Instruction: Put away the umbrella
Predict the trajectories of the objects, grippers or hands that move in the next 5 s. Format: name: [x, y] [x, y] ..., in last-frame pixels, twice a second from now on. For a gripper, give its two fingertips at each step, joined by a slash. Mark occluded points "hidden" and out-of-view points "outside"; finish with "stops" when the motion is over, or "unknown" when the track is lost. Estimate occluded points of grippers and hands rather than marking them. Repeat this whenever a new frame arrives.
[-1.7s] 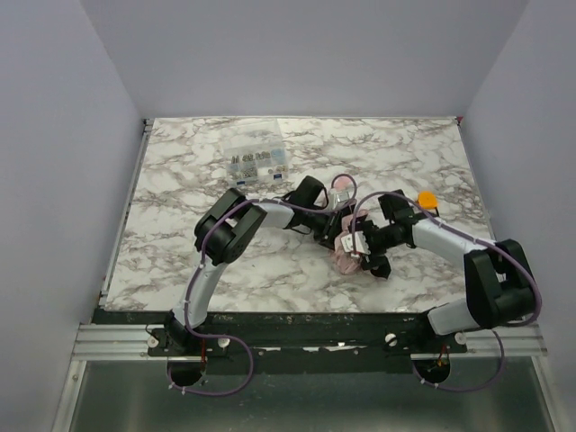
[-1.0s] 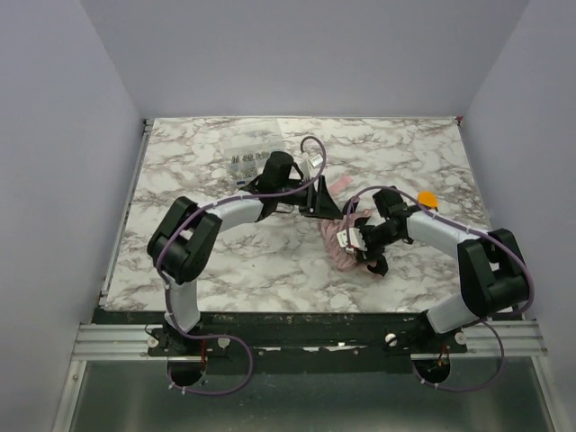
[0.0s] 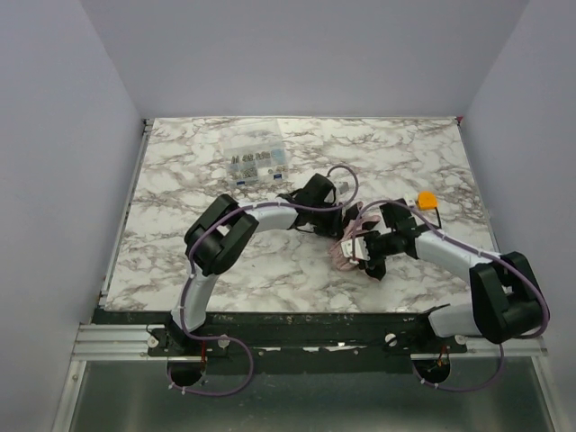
robot's left gripper: [345, 240]/[345, 240] [351, 256]/[351, 256] [343, 255]/[343, 255] [344, 252]/[345, 252] [352, 247]/[354, 247] [344, 237]/[352, 233] [313, 209]/[325, 210] [301, 219]/[319, 215] [317, 230]/[326, 225] [324, 209]/[324, 209] [325, 205]/[334, 200]
robot's right gripper: [357, 260]/[354, 246] [366, 269]/[360, 245] [370, 273]/[362, 247] [366, 264]/[355, 236] [363, 256]/[351, 231] [364, 258]/[357, 243] [364, 258]/[358, 245] [364, 258]/[359, 246] [364, 258]/[358, 247] [362, 259]/[355, 248] [357, 261]/[350, 251]

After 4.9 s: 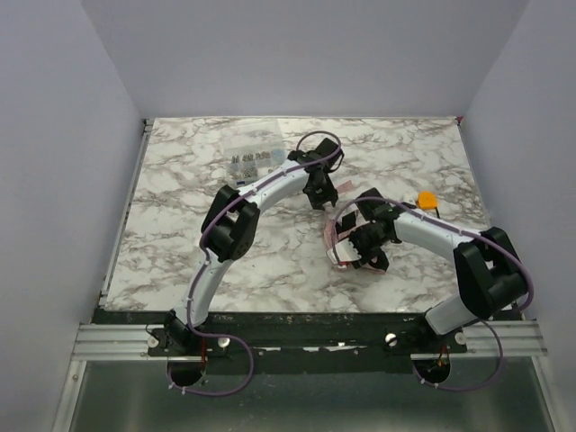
robot's left gripper: [325, 208]/[332, 205] [303, 186]/[322, 180] [278, 224]/[301, 226] [318, 252]/[329, 284] [335, 238]/[345, 265] [333, 243]/[339, 259] [338, 248]/[340, 255] [341, 250]/[342, 257] [339, 254]/[341, 259] stops
robot's right gripper: [357, 261]/[350, 251] [356, 262]/[350, 251] [353, 262]/[349, 251] [351, 261]/[348, 251] [351, 261]/[348, 252] [352, 262]/[347, 251] [356, 264]/[351, 245] [362, 265]/[357, 246] [359, 263]/[354, 240] [361, 255]/[357, 230] [362, 263]/[355, 238]

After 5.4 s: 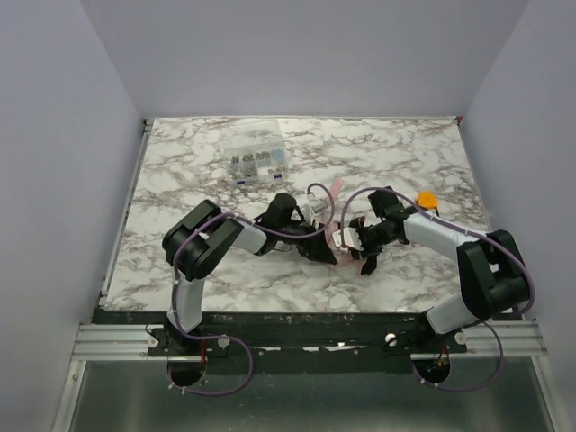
pink folding umbrella: [360, 243] [358, 246] [356, 246] [356, 246] [356, 246] [356, 246] [356, 246] [356, 257] stops
robot's left gripper: [330, 257]/[337, 262] [306, 215]/[326, 215] [306, 221]/[317, 220] [318, 224]/[319, 223] [293, 210]/[318, 208] [317, 208]/[332, 205] [327, 216]/[327, 216] [328, 198]/[328, 198] [308, 198]/[322, 197] [318, 221]/[327, 221] [322, 225]/[322, 225]
robot's right gripper: [356, 256]/[353, 249] [356, 258]/[353, 249] [355, 259]/[351, 250] [354, 259]/[350, 250] [354, 259]/[350, 251] [354, 258]/[351, 250] [355, 260]/[351, 251] [355, 268]/[351, 260] [355, 269]/[350, 261] [355, 274]/[350, 266] [354, 274]/[349, 265]

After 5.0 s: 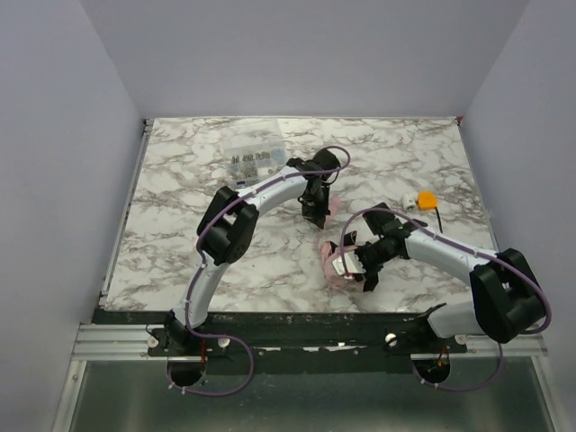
pink folding umbrella: [357, 261] [355, 258] [354, 259] [353, 258] [351, 257] [351, 257] [351, 257] [355, 257] [364, 256] [368, 254] [370, 255]
robot's left gripper: [322, 225]/[322, 225] [321, 207]/[321, 207] [323, 208]/[323, 208] [317, 190]/[330, 183] [253, 163]/[276, 158] [300, 254]/[313, 286] [327, 242]/[332, 271] [335, 263]/[335, 264] [347, 266]/[347, 266] [351, 265]/[351, 266] [352, 265]/[352, 266]
robot's right gripper: [354, 274]/[349, 265] [349, 269]/[346, 260] [348, 268]/[344, 260] [347, 270]/[344, 262] [346, 270]/[344, 263] [345, 270]/[343, 263] [345, 270]/[343, 263] [346, 270]/[344, 261] [357, 266]/[354, 247] [361, 260]/[360, 241] [364, 261]/[363, 253]

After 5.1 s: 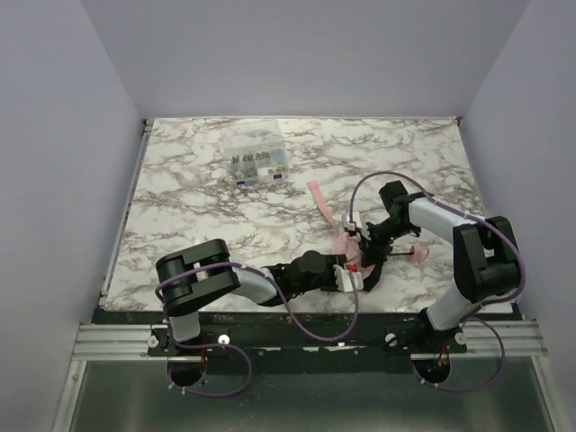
pink folding umbrella: [370, 255] [358, 259] stops
robot's left gripper: [346, 262]/[348, 277] [299, 249]/[314, 278] [297, 240]/[310, 239] [286, 236]/[298, 231] [281, 227]/[291, 222] [295, 230]/[304, 224] [296, 228]/[303, 223] [267, 212]/[284, 231] [316, 262]/[321, 293] [327, 246]/[332, 275] [332, 255]/[335, 269]
robot's right gripper: [362, 263]/[361, 254] [353, 268]/[350, 258] [350, 269]/[346, 259] [349, 269]/[346, 259] [350, 271]/[347, 260] [350, 270]/[347, 260] [349, 269]/[346, 259] [347, 269]/[345, 261] stops

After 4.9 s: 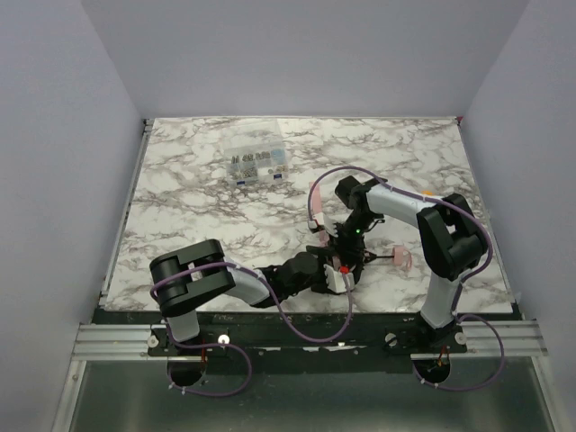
pink folding umbrella: [355, 260] [362, 252] [367, 248] [371, 246] [367, 243] [356, 237] [347, 237] [343, 240] [342, 244] [341, 248] [340, 244]
robot's left gripper: [331, 249]/[335, 272] [340, 260]/[341, 263] [347, 253]/[348, 257] [348, 251]/[348, 256] [346, 250]/[347, 255] [337, 249]/[339, 253] [318, 245]/[323, 253] [283, 231]/[297, 249] [306, 248]/[315, 278] [319, 240]/[325, 266] [326, 249]/[329, 258]
robot's right gripper: [345, 271]/[343, 264] [348, 265]/[347, 249] [353, 242]/[352, 216] [371, 255]/[362, 225] [357, 255]/[352, 228] [352, 257]/[344, 232] [342, 252]/[339, 243] [340, 254]/[336, 245] [328, 260]/[325, 253] [326, 268]/[324, 262] [337, 255]/[333, 241]

